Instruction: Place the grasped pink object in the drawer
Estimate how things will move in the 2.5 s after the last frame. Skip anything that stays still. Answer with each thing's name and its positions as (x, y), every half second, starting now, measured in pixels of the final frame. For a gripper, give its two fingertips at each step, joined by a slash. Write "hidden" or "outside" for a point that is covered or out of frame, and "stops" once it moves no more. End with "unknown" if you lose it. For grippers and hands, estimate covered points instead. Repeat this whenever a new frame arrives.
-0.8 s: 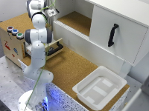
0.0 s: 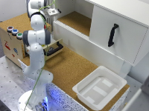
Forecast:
pinkish-red block: (44, 27) hidden (48, 38) (48, 39) (49, 41) (50, 42)
gripper: (45, 23)/(43, 23) (47, 29)/(44, 30) (49, 34)/(47, 35) (51, 37)/(49, 38) (52, 36)/(48, 38) (53, 35)/(46, 38)

